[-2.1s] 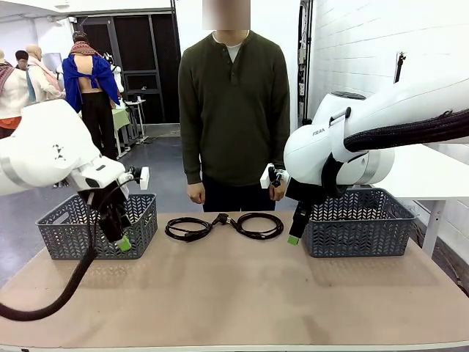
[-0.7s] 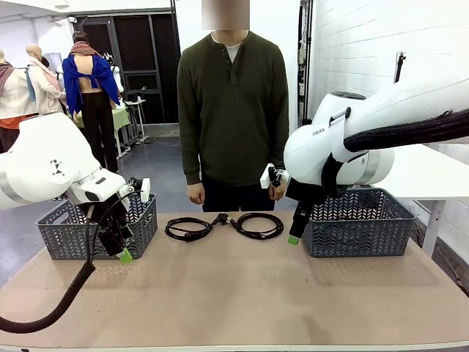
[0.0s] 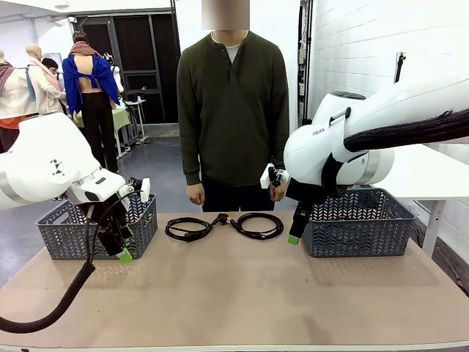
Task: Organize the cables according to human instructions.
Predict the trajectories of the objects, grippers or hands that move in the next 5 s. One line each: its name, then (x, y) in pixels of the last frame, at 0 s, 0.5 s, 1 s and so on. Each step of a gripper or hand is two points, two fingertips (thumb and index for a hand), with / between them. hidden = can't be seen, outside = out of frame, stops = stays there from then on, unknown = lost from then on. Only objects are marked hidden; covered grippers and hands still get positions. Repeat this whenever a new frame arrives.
hand on the left: (203, 203)/(199, 204) (205, 203)/(201, 204) (213, 199)/(208, 199) (218, 196)/(214, 196) (214, 198)/(210, 198) (200, 201)/(196, 202) stops
hand on the right: (271, 199)/(276, 201) outside outside outside outside (323, 187)/(341, 189) (319, 188)/(341, 189) stops
robot's right gripper: (300, 221)/(292, 242) (300, 221)/(292, 242) (300, 221)/(292, 242) (300, 221)/(292, 242) (300, 221)/(292, 242) (284, 212)/(275, 231) (267, 208)/(254, 224) (264, 213)/(251, 229) (264, 213)/(251, 228) (262, 215)/(249, 229) (256, 219)/(243, 232)

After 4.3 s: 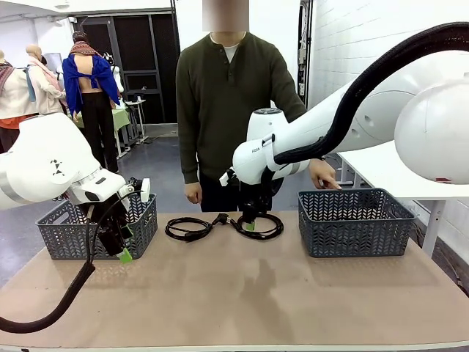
coiled black cable: (257, 226) (257, 226) (257, 226) (257, 226) (257, 226) (257, 226) (257, 226) (256, 225) (251, 221) (254, 211) (258, 197)
hand on the right: (319, 188)/(341, 189) (319, 188)/(341, 189) (318, 188)/(341, 189) (318, 188)/(341, 189) outside outside outside outside outside (317, 187)/(338, 189) (311, 187)/(325, 189)
robot's right gripper: (263, 213)/(250, 228) (259, 217)/(246, 230) (252, 221)/(240, 234) (253, 222)/(241, 234) (253, 226)/(242, 238) (251, 227)/(240, 239) (249, 227)/(240, 237) (245, 230)/(242, 233) (245, 231)/(243, 232) (246, 219)/(244, 221) (251, 204)/(250, 205)

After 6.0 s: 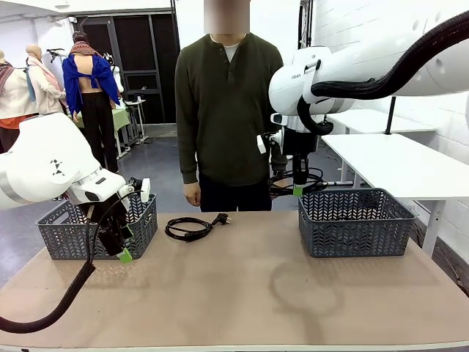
coiled black cable: (298, 182) (297, 182) (317, 177) (341, 183) (344, 191) (344, 194) (346, 212) (347, 230) stops
hand on the right: (270, 198)/(274, 199) (269, 200)/(274, 201) (270, 199)/(276, 200) (270, 199)/(276, 199) (270, 199)/(276, 199) (270, 199)/(276, 199) (247, 117)/(251, 113) (224, 35)/(226, 26) (226, 79)/(229, 76) (279, 194)/(281, 197) (268, 201)/(272, 203)
robot's right gripper: (297, 193)/(298, 195) (296, 193)/(297, 195) (314, 188)/(315, 190) (343, 195)/(344, 197) (345, 202)/(346, 205) (345, 205)/(345, 207) (341, 204)/(342, 206) (342, 202)/(345, 211) (342, 192)/(346, 207) (341, 192)/(345, 207) (340, 188)/(340, 202)

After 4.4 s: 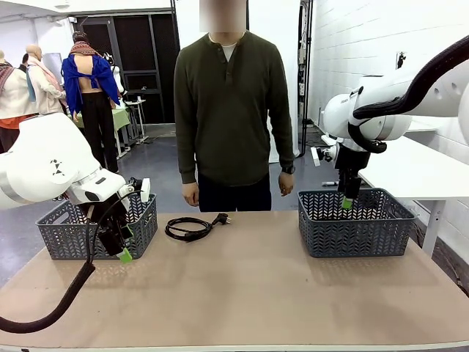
hand on the left: (198, 204)/(194, 206) (200, 204)/(196, 206) (201, 203)/(197, 205) (202, 202)/(198, 205) (202, 202)/(198, 205) (202, 202)/(198, 205) (169, 189)/(155, 191) (167, 188)/(153, 192) (200, 197)/(196, 202) (209, 194)/(208, 199) (211, 197)/(209, 200)
hand on the right: (281, 193)/(284, 196) (268, 201)/(272, 203) (269, 200)/(272, 203) (268, 200)/(272, 203) (267, 199)/(271, 202) (267, 199)/(271, 202) (271, 199)/(274, 202) (286, 193)/(290, 197) (314, 185)/(325, 189) (328, 187)/(347, 189) (327, 187)/(347, 189)
robot's right gripper: (341, 192)/(345, 207) (340, 189)/(342, 204) (333, 193)/(328, 208) (318, 202)/(309, 220) (317, 206)/(308, 225) stops

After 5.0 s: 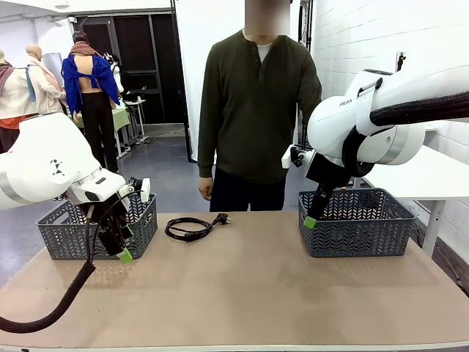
hand on the left: (211, 197)/(209, 200) (199, 201)/(198, 204) (189, 200)/(188, 204) (198, 203)/(196, 206) (198, 203)/(197, 206) (198, 203)/(197, 206) (198, 203)/(197, 206) (197, 203)/(196, 206) outside outside outside
robot's right gripper: (317, 206)/(308, 225) (309, 205)/(304, 224) (271, 204)/(281, 220) (248, 202)/(262, 216) (246, 202)/(259, 217) (242, 202)/(255, 217) (219, 202)/(231, 218) (207, 206)/(218, 222) (204, 217)/(215, 232) (203, 223)/(214, 238) (202, 229)/(212, 243)

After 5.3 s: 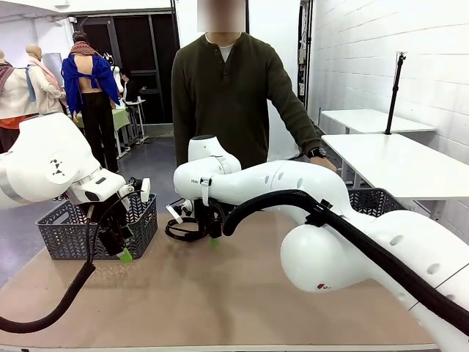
coiled black power cord: (195, 228) (195, 228) (195, 228) (195, 228) (195, 228) (195, 228) (196, 229) (198, 232) (201, 231) (205, 222) (218, 199)
robot's right gripper: (204, 230)/(215, 244) (204, 231)/(215, 244) (197, 222)/(207, 237) (198, 224)/(207, 239) (200, 228)/(210, 243) (202, 231)/(212, 246) (203, 234)/(212, 247) (206, 238)/(211, 244) (207, 240)/(210, 243) (208, 226)/(210, 229) (217, 200)/(218, 203)

